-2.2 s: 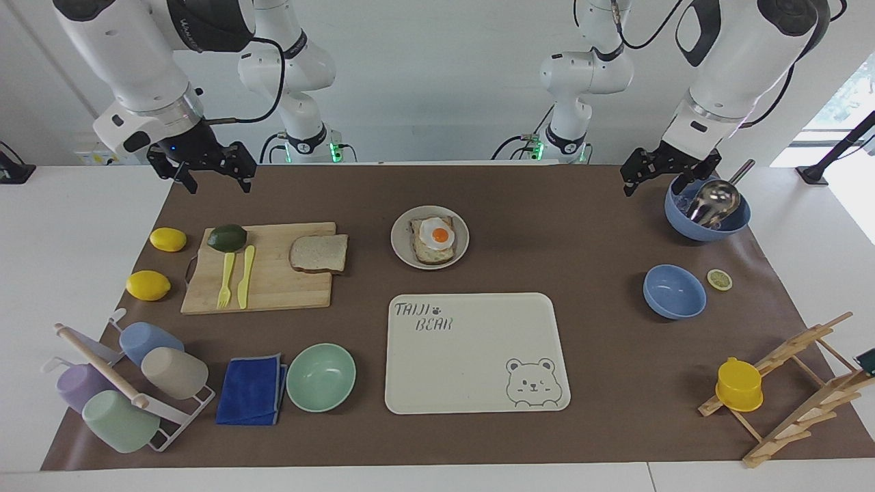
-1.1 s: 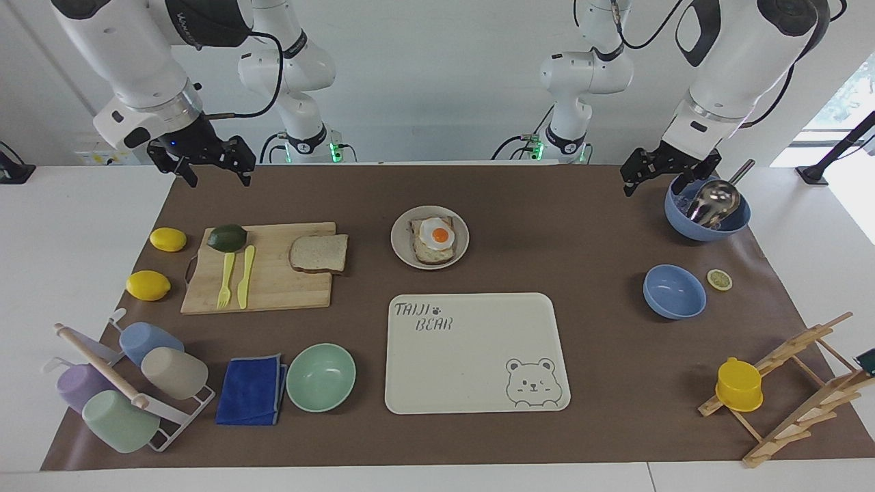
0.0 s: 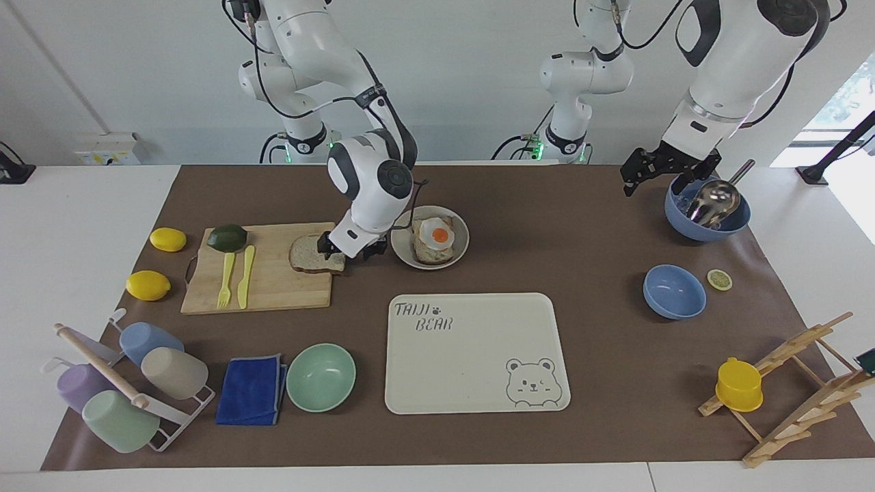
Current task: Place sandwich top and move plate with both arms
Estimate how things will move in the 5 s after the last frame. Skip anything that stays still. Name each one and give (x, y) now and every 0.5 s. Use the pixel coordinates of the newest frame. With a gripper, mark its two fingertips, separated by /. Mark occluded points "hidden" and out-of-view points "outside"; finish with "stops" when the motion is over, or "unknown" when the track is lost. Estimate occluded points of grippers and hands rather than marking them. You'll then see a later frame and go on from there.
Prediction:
plain bread slice: (319, 253) (319, 253) (318, 253) (316, 254) (337, 248) (402, 234) (419, 239) (427, 238) stops
robot's right gripper: (327, 257)/(363, 258) (319, 255)/(352, 256) (320, 254)/(347, 254) (324, 253)/(341, 253) (347, 243)/(353, 243) (412, 221)/(416, 221) (431, 228)/(435, 227) (435, 225)/(439, 225) (437, 224)/(441, 224) (437, 225)/(457, 222) (361, 234)/(403, 235)

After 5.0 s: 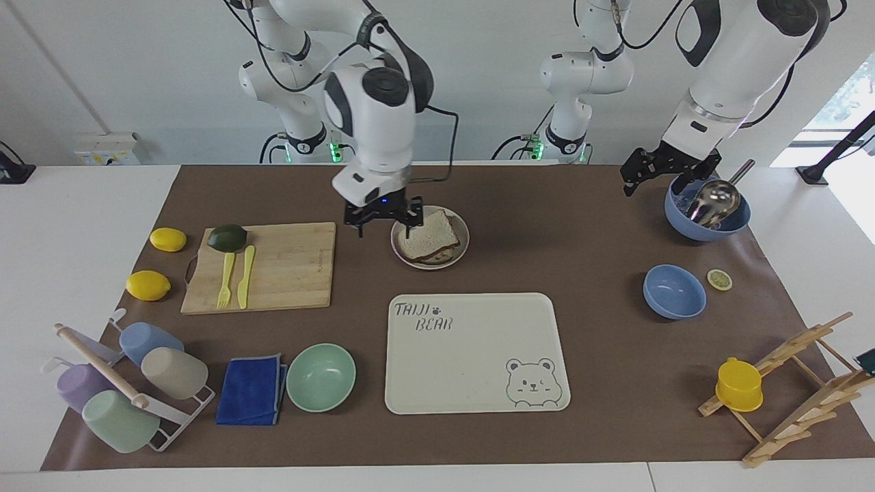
plain bread slice: (428, 235) (428, 235) (428, 235) (428, 235) (428, 235) (428, 235) (428, 235) (428, 235) (429, 237) (440, 246) (470, 280)
round beige plate: (429, 238) (429, 238) (429, 238) (429, 238) (429, 238) (429, 238) (429, 238) (429, 238) (431, 239) (443, 247) (473, 278)
bread slice with fried egg: (433, 239) (433, 239) (433, 239) (433, 239) (433, 239) (433, 239) (433, 239) (433, 239) (434, 241) (446, 250) (476, 282)
robot's left gripper: (631, 192)/(675, 191) (630, 192)/(674, 191) (590, 199)/(631, 198) (511, 243)/(547, 244) (479, 245)/(510, 247) (467, 241)/(495, 241) (462, 239)/(484, 238) (460, 235)/(472, 235) (464, 234)/(465, 234) (474, 240)/(475, 240) (517, 262)/(518, 262)
robot's right gripper: (362, 234)/(404, 236) (225, 201)/(272, 204) (201, 198)/(250, 197) (200, 196)/(249, 195) (185, 197)/(233, 197) stops

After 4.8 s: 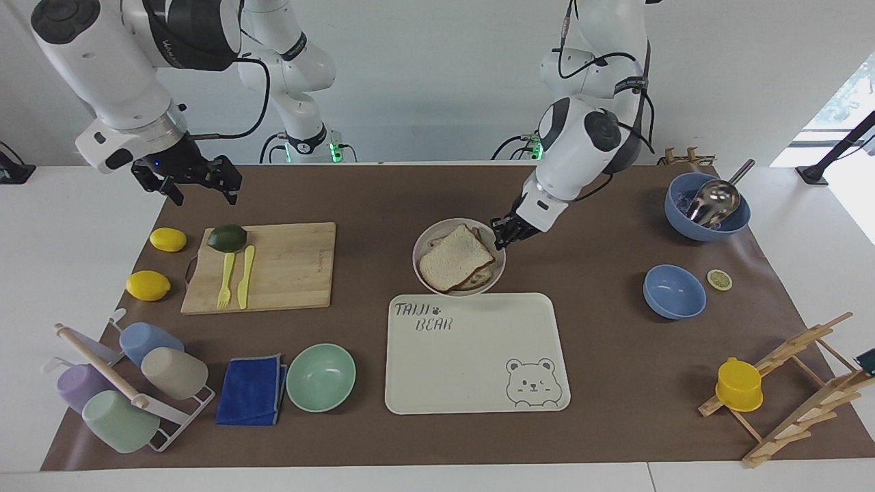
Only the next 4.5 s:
plain bread slice: (455, 258) (484, 310) (482, 346) (475, 348) stops
round beige plate: (459, 257) (487, 307) (486, 344) (479, 347) stops
bread slice with fried egg: (462, 261) (490, 311) (488, 346) (482, 348) stops
robot's left gripper: (499, 247)/(500, 247) (528, 295)/(530, 295) (529, 334)/(530, 334) (521, 337)/(522, 337) (521, 339)/(525, 339) (538, 335)/(570, 334) (620, 285)/(660, 282) (637, 206)/(680, 203) (626, 192)/(667, 189) (631, 186)/(673, 185)
robot's right gripper: (182, 201)/(232, 200) (182, 200)/(232, 200) (182, 200)/(232, 200) (182, 200)/(232, 200) (182, 200)/(232, 200) (182, 200)/(232, 199) (254, 204)/(304, 197) (261, 196)/(311, 192) (216, 193)/(266, 195) (202, 189)/(252, 192)

